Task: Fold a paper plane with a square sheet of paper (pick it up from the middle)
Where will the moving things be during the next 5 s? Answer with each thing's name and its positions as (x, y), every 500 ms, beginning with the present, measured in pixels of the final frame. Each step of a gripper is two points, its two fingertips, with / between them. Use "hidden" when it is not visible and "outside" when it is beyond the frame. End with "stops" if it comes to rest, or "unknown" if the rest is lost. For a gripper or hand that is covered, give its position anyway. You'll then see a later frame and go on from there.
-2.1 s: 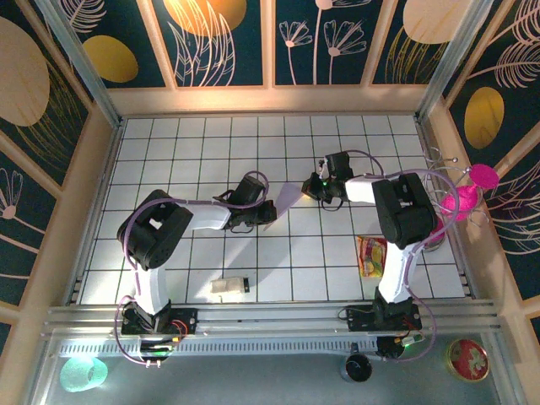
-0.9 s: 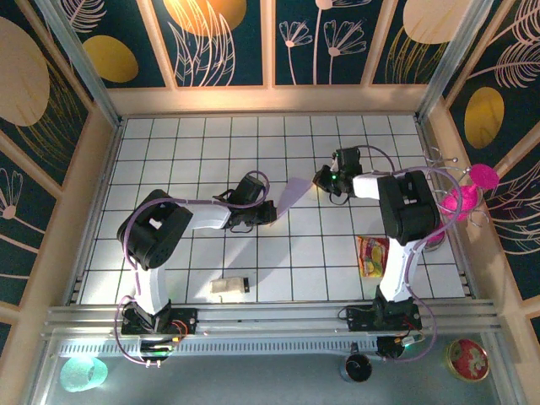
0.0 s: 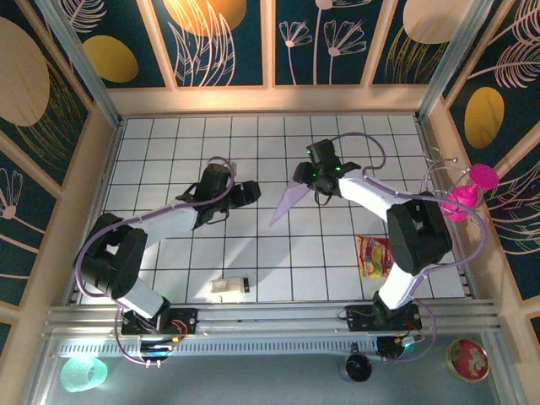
purple paper plane: (291, 196) (291, 196) (291, 196) (290, 196) (278, 191) (265, 186) (268, 193) (271, 200) stops
robot's left gripper: (240, 195)/(257, 190) (218, 206)/(243, 201) (217, 207)/(242, 202) (216, 208)/(242, 202) (210, 206)/(234, 198) (217, 205)/(234, 195) (237, 208)/(246, 200) (252, 202)/(259, 197) (257, 202)/(260, 200) (257, 196)/(257, 196) (251, 209)/(251, 209)
robot's right gripper: (300, 175)/(316, 182) (283, 188)/(301, 194) (292, 193)/(303, 197) (294, 197)/(298, 199) (290, 185)/(290, 185) (268, 186)/(268, 186) (273, 198)/(273, 198) (279, 196)/(279, 196) (279, 196)/(279, 196) (284, 190)/(284, 190) (285, 195)/(285, 195)

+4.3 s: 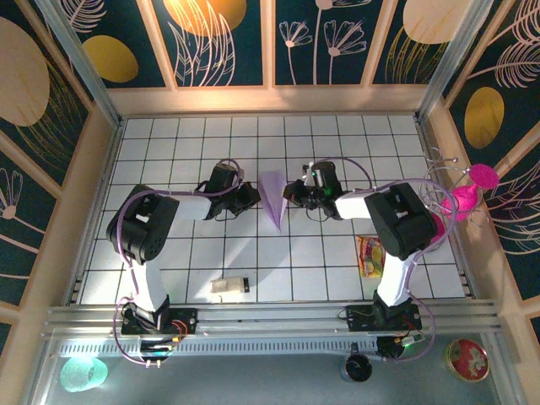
purple paper plane: (273, 196) (272, 199) (270, 202) (269, 203) (270, 204) (270, 205) (270, 206) (272, 204) (277, 187) (293, 158) (292, 159)
robot's left gripper: (260, 199)/(260, 199) (252, 205)/(252, 205) (251, 208)/(251, 208) (253, 205)/(253, 205) (254, 205)/(254, 205) (254, 205)/(254, 205) (253, 206)/(255, 204) (230, 196)/(243, 187) (202, 201)/(226, 189) (197, 207)/(221, 196) (197, 207)/(222, 196)
robot's right gripper: (282, 193)/(283, 193) (285, 193)/(285, 193) (285, 198)/(285, 198) (285, 191)/(294, 196) (262, 201)/(278, 204) (263, 209)/(277, 212) (267, 212)/(275, 214) (272, 211)/(274, 212) (278, 187)/(278, 187) (292, 163)/(292, 163) (290, 168)/(295, 168)

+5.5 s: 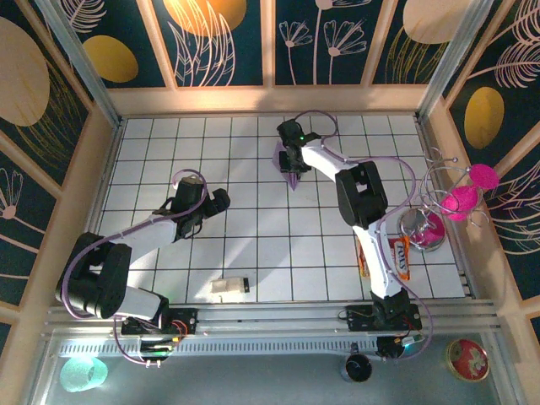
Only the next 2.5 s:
robot's left gripper: (198, 209)/(222, 198) (198, 209)/(222, 198) (190, 179)/(215, 167) (144, 184)/(173, 168) (122, 199)/(151, 183) (134, 192)/(162, 182)
robot's right gripper: (287, 168)/(297, 167) (287, 165)/(298, 164) (289, 137)/(307, 138) (334, 156)/(364, 162) (364, 174)/(393, 184) (372, 178)/(402, 186)

